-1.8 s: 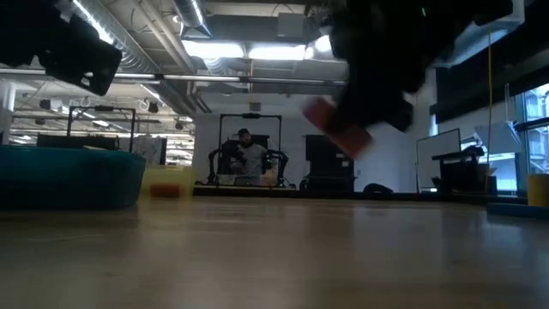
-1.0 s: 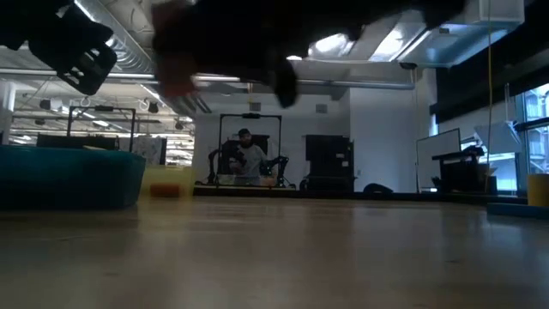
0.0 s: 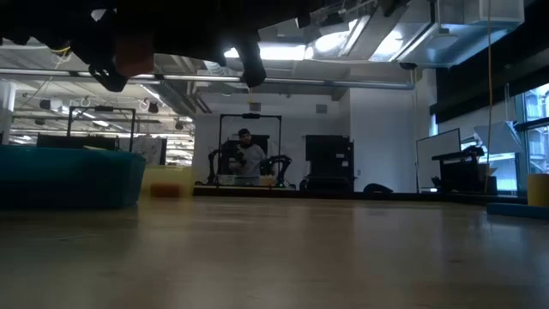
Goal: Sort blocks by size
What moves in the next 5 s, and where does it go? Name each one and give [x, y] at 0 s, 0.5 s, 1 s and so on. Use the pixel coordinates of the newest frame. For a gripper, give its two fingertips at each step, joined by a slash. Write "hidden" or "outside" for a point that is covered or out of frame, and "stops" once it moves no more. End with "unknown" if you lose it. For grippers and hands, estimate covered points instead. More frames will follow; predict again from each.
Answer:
red rectangular block: [134, 39] [129, 36] [7, 12] hidden hidden hidden hidden hidden hidden hidden hidden
robot's left gripper: [155, 29]/[138, 3] [148, 12]/[143, 5] [24, 2]/outside outside outside outside outside outside [65, 38]/outside [62, 56]/[6, 23] [62, 63]/[6, 33]
robot's right gripper: [119, 33]/[130, 44] [103, 13]/[125, 36] outside/[110, 33] outside/[114, 43] outside/[114, 45] outside/[117, 51] [99, 7]/[142, 59] [307, 79]/[329, 92] [437, 122]/[454, 112] [498, 177]/[512, 162] [501, 205]/[517, 197]

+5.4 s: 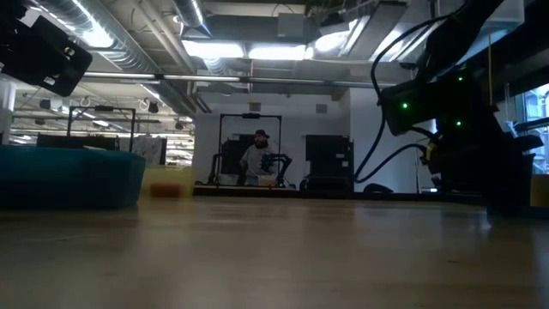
flat blue block: [523, 211] [512, 212] [395, 185] [282, 76] [236, 61] [189, 46] [142, 31] hidden hidden hidden hidden
robot's left gripper: [62, 63]/[5, 33] [62, 63]/[6, 32] [63, 56]/[6, 23] [96, 52]/[49, 10] [160, 73]/[133, 30] [173, 58]/[145, 10] [185, 57]/[167, 25] [173, 51]/[163, 36] [35, 52]/[8, 35] outside outside
robot's right gripper: [513, 221]/[531, 215] [507, 219]/[516, 217] [383, 184]/[391, 190] [273, 68]/[278, 84] [189, 19]/[198, 38] [166, 3]/[177, 23] outside/[157, 11] outside/[154, 12] outside/[142, 2] outside/[145, 11] outside/[146, 14]

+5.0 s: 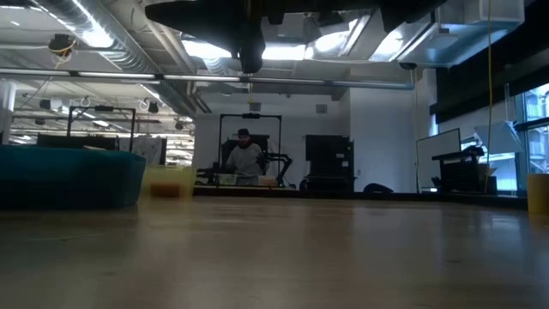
robot's left gripper: outside outside [23, 49]/outside [141, 48]/[108, 31] [163, 65]/[139, 53] [171, 72]/[150, 61] [170, 74]/[149, 63] stops
robot's right gripper: outside/[146, 14] outside/[146, 14] outside/[151, 21] [227, 15]/[244, 57] [415, 93]/[433, 94] [487, 136]/[497, 131] [547, 170]/[547, 170] outside outside outside outside

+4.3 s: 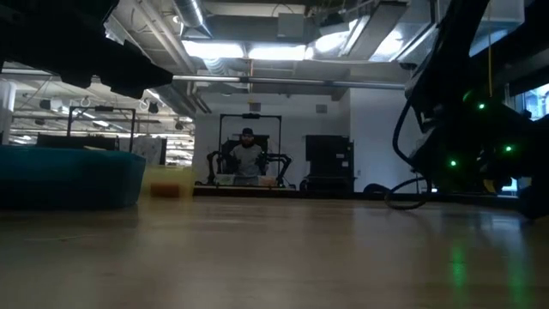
flat dark green block: hidden hidden hidden [479, 211] [473, 211] [472, 211] [479, 211] [473, 210] [426, 181] [337, 82] [216, 52]
robot's left gripper: [169, 77]/[148, 66] [169, 77]/[148, 66] [170, 77]/[148, 66] [169, 77]/[148, 66] [165, 74]/[141, 62] [165, 74]/[142, 61] [165, 75]/[141, 64] [165, 75]/[142, 63] [166, 61]/[143, 44] [121, 38]/[79, 5] [111, 31]/outside
robot's right gripper: outside outside outside [512, 175]/[512, 171] [493, 198]/[503, 189] [480, 210]/[491, 205] [474, 204]/[484, 200] [483, 221]/[488, 219] [431, 190]/[435, 191] [330, 78]/[334, 92] [209, 56]/[219, 72]

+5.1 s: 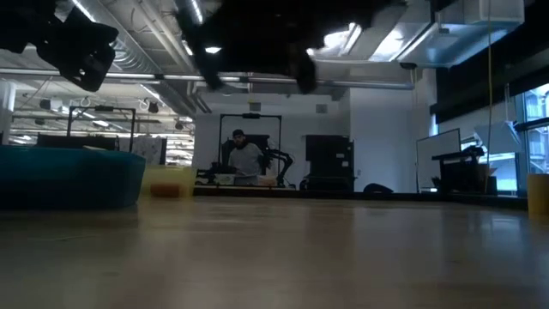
flat dark green block: [199, 50] [160, 46] [122, 42] [101, 42] [3, 21] hidden hidden hidden hidden hidden hidden
robot's left gripper: [111, 31]/outside [130, 33]/outside [127, 24]/outside [111, 17]/[92, 1] outside outside outside outside outside [39, 15]/outside [38, 18]/outside
robot's right gripper: [191, 52]/[202, 68] [102, 29]/[123, 47] [93, 27]/[114, 44] [65, 0]/[108, 42] outside/[113, 48] outside/[115, 51] outside/[117, 55] [87, 8]/[140, 60] [336, 25]/[352, 60] outside outside

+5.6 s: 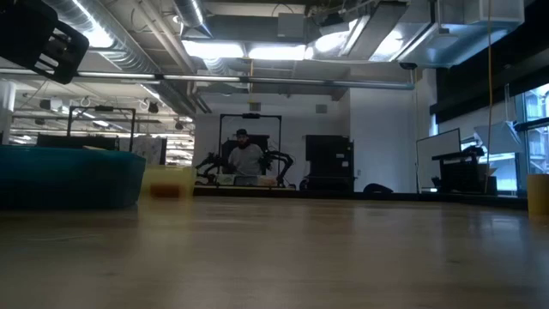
long yellow block: hidden hidden hidden hidden hidden [345, 89] [196, 64] [155, 47] [142, 33] [109, 31] [4, 9]
robot's left gripper: [38, 18]/outside [38, 18]/outside [40, 18]/outside [40, 18]/outside [45, 15]/outside [81, 32]/outside [133, 57]/[84, 7] [169, 41]/outside [167, 42]/[149, 22] [136, 46]/[119, 33] outside
robot's right gripper: outside outside outside outside outside [308, 101]/[321, 113] [173, 82]/[192, 94] [136, 66]/[156, 79] [130, 51]/[150, 65] [97, 26]/[144, 65] [93, 30]/[145, 72]

